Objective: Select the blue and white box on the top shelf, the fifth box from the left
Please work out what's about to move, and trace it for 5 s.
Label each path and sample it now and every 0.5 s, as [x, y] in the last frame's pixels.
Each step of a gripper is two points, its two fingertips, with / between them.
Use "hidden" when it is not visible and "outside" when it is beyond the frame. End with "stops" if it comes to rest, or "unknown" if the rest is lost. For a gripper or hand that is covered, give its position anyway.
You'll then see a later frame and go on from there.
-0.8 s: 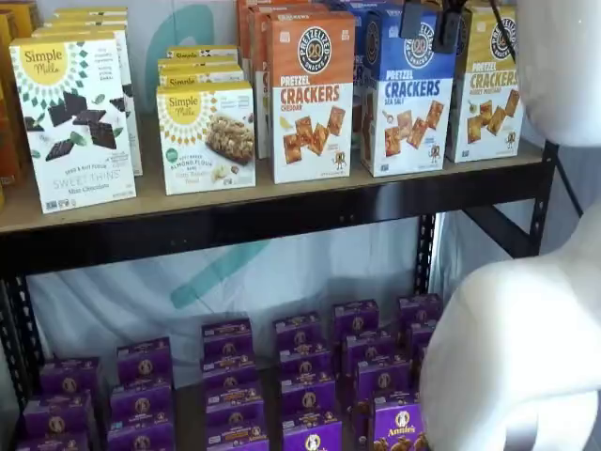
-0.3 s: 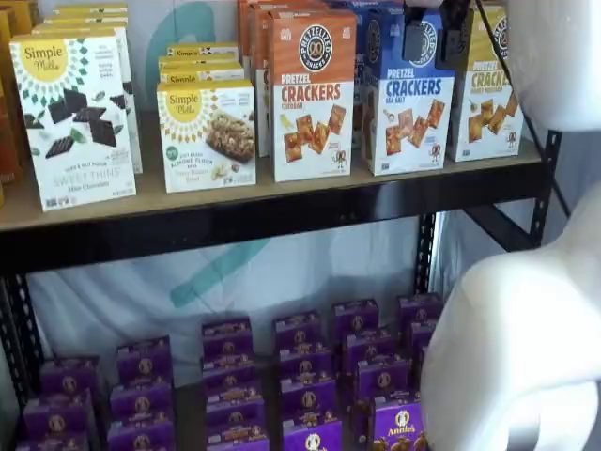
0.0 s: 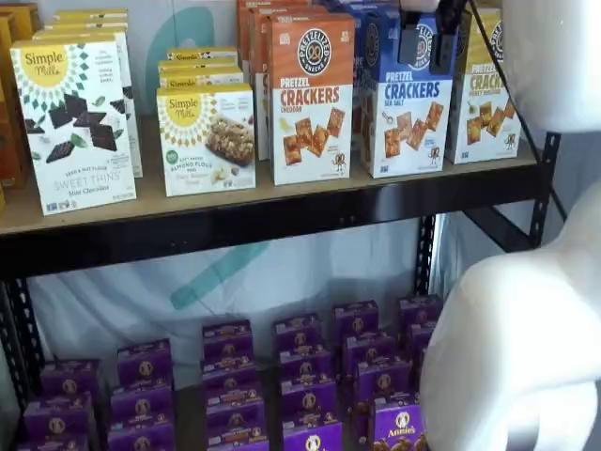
black two-finger gripper: [407, 63]/[440, 73] [403, 44]/[435, 54] [391, 25]/[418, 35] [383, 15]/[407, 25] [383, 18]/[406, 28] [382, 21]/[404, 32] [383, 27]/[404, 37] [388, 35]/[409, 46] [393, 40]/[415, 53] [393, 44]/[414, 57] [398, 47]/[413, 59]

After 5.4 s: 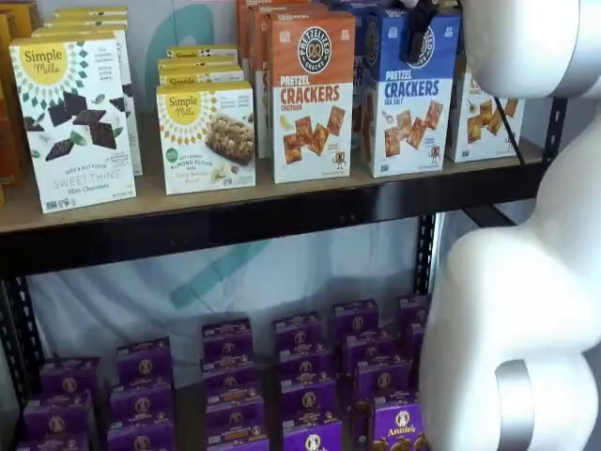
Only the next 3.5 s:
blue and white pretzel crackers box: [408, 91] [410, 92] [412, 93] [414, 93] [422, 97] [435, 111] [449, 132] [455, 142]
black two-finger gripper: [402, 50]/[412, 60] [405, 49]/[415, 59] [408, 48]/[418, 58] [410, 48]/[421, 57] [418, 50]/[429, 59] [430, 62]/[441, 72] [443, 81]/[455, 92] [449, 91]/[461, 102]

